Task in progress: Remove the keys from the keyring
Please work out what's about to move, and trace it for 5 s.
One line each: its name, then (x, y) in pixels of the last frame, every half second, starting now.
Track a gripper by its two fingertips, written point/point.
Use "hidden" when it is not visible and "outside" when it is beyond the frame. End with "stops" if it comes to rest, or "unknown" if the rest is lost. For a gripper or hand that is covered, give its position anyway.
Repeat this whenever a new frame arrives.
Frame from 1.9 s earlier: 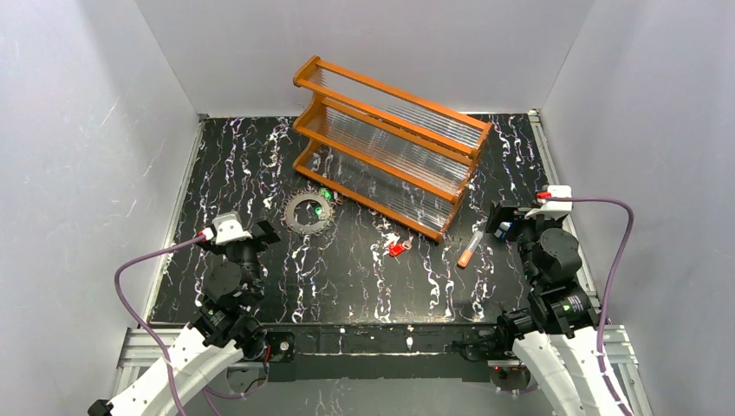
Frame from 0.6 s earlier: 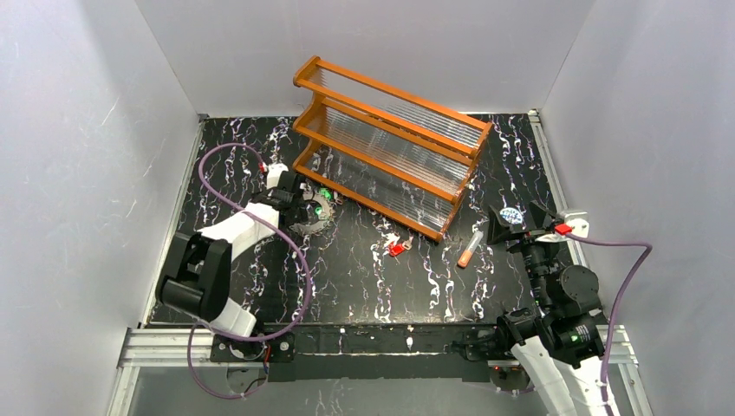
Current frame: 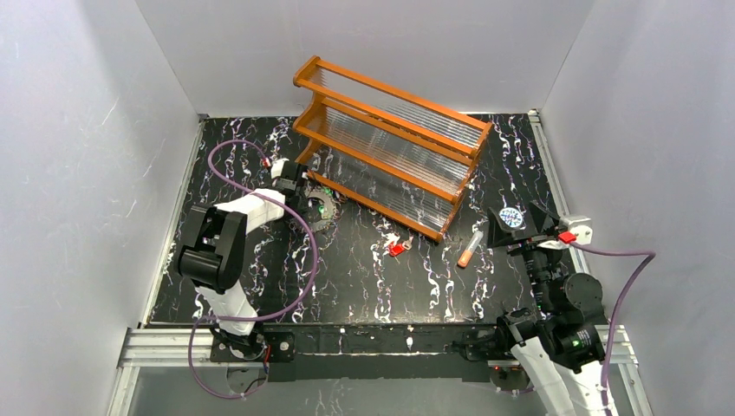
large metal keyring with green-tagged keys: (314, 209) (309, 233) (321, 240) (328, 240) (328, 240) (328, 240) (329, 243) (332, 251) (337, 261) stops
orange wooden rack with clear shelves: (390, 148) (390, 148) (390, 148) (390, 148) (391, 148) (394, 143) (400, 132) stops
robot's left gripper: (284, 216)/(297, 211) (282, 240)/(288, 239) (303, 250)/(303, 250) (305, 246)/(316, 244) (309, 233)/(328, 230) (328, 240)/(346, 238) (336, 243)/(355, 243) (351, 260)/(360, 262) (336, 243)/(349, 243) (311, 251)/(320, 249) (315, 262)/(322, 260)
robot's right gripper: (490, 207)/(529, 202) (458, 213)/(491, 198) (411, 243)/(430, 225) (372, 269)/(394, 247) (375, 241)/(398, 225) (391, 234)/(415, 222) (391, 218)/(414, 208) (376, 234)/(399, 228) (360, 260)/(379, 249) (347, 269)/(360, 256) (344, 266)/(353, 255)

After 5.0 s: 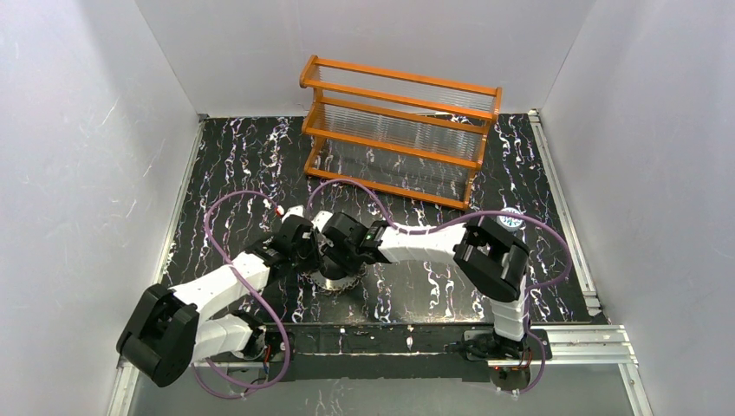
large metal keyring with green-tagged keys: (339, 267) (339, 267) (339, 261) (339, 251) (349, 240) (348, 233) (352, 238) (360, 245) (357, 252) (353, 258) (359, 261)
robot's left gripper: (315, 262)/(322, 260) (316, 259)/(323, 256) (316, 241)/(327, 238) (310, 199)/(329, 200) (318, 200)/(341, 215) (332, 199)/(350, 225) (328, 210)/(345, 235) (342, 219)/(353, 241) (338, 223)/(349, 247) (347, 231)/(352, 245) (352, 235)/(354, 245)
robot's right gripper: (344, 266)/(353, 255) (349, 259)/(350, 258) (352, 246)/(353, 245) (340, 229)/(341, 228) (341, 210)/(342, 209) (343, 202)/(344, 202) (347, 207)/(348, 206) (347, 211)/(347, 211) (346, 221)/(347, 220) (346, 232)/(347, 231) (347, 234)/(348, 233)

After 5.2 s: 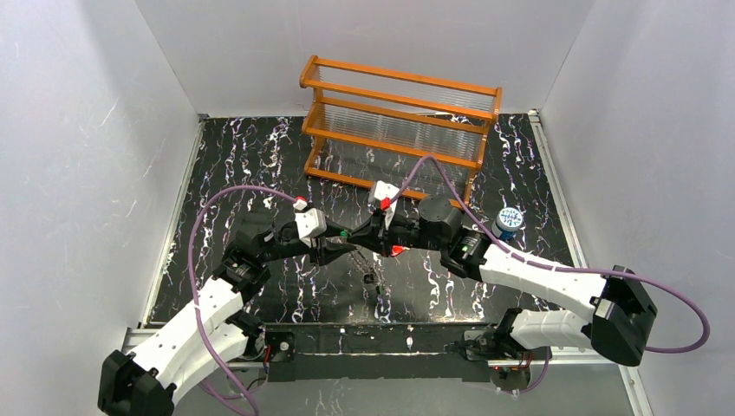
robot's left gripper: (352, 234)/(355, 245) (353, 241)/(355, 248) (355, 238)/(358, 246) (354, 229)/(357, 238) (355, 226)/(357, 231) (356, 220)/(358, 223) (362, 223)/(363, 226) (366, 225)/(366, 225) (374, 229)/(374, 229) stops
robot's right gripper: (348, 237)/(348, 235) (355, 246)/(355, 245) (357, 250)/(357, 249) (356, 247)/(356, 245) (357, 236)/(357, 235) (357, 233)/(357, 232) (356, 234)/(356, 233) (359, 237)/(359, 232) (373, 238)/(375, 226) (375, 257)/(375, 248) (370, 252)/(370, 245)

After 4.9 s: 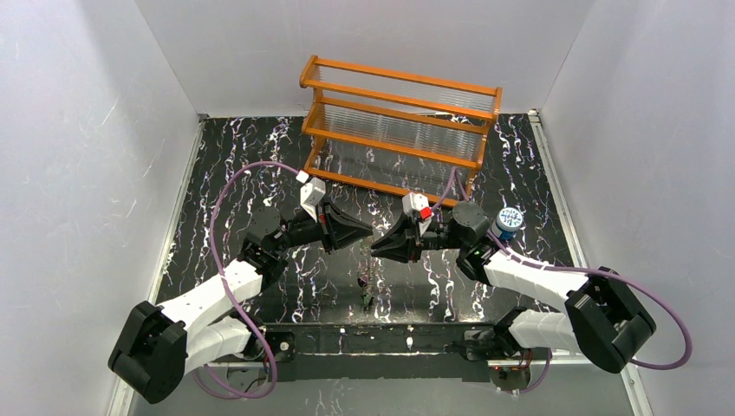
robot's left gripper: (371, 229)/(371, 229) (371, 228)/(371, 228) (371, 228)/(371, 228) (367, 222)/(367, 222) (361, 219)/(361, 219) (358, 223)/(358, 223) (360, 231)/(360, 232) (354, 224)/(358, 231) (366, 237)/(367, 244) (370, 244)/(370, 248) (371, 246)/(371, 246)

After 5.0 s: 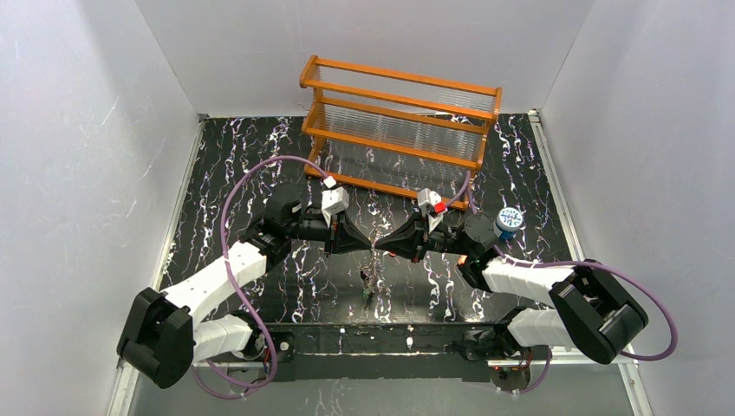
large metal keyring with green-tagged keys: (372, 267) (365, 250) (349, 249) (341, 248) (343, 248) (343, 252) (339, 266) (330, 266) (334, 267) (338, 266) (341, 266)
robot's left gripper: (371, 246)/(371, 246) (364, 231)/(364, 231) (343, 228)/(343, 228) (336, 235)/(336, 235) (333, 243)/(333, 243) (337, 246)/(337, 246) (341, 248)/(341, 248) stops
robot's right gripper: (375, 244)/(375, 244) (376, 237)/(377, 230) (351, 262)/(361, 243) (338, 256)/(349, 241) (347, 248)/(349, 241) (351, 247)/(352, 239) (360, 248)/(368, 230) (342, 266)/(349, 247) (340, 258)/(347, 242) (342, 249)/(345, 244) (345, 246)/(345, 246)

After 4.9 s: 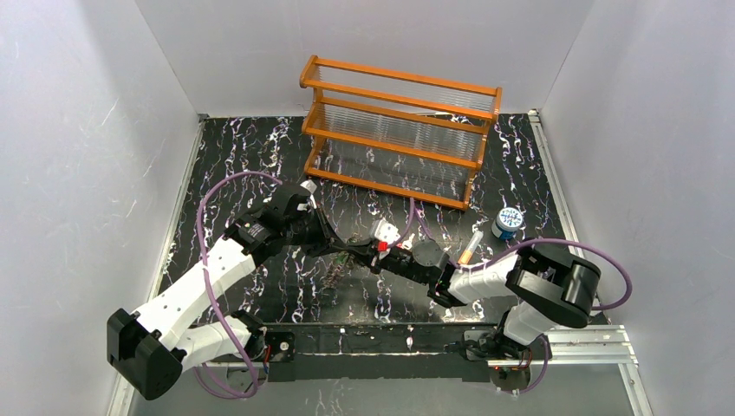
large metal keyring with green-tagged keys: (340, 265) (349, 267) (363, 267) (363, 273) (362, 275) (366, 275) (370, 276) (366, 274) (362, 271) (365, 273) (368, 274)
robot's left gripper: (346, 246)/(346, 246) (342, 223)/(349, 226) (353, 228)/(357, 242) (363, 246)/(364, 251) (364, 253)/(364, 253) (368, 251)/(368, 251) (369, 248)/(369, 248) (369, 247)/(369, 247) (367, 248)/(367, 250) (368, 249)/(369, 255) (370, 255)/(370, 255)
robot's right gripper: (344, 246)/(344, 246) (356, 245)/(356, 245) (361, 242)/(361, 242) (364, 252)/(364, 252) (364, 252)/(364, 252) (369, 255)/(369, 246) (375, 247)/(378, 237) (373, 253)/(375, 245) (373, 251)/(373, 251) (369, 249)/(369, 249) (372, 255)/(372, 253)

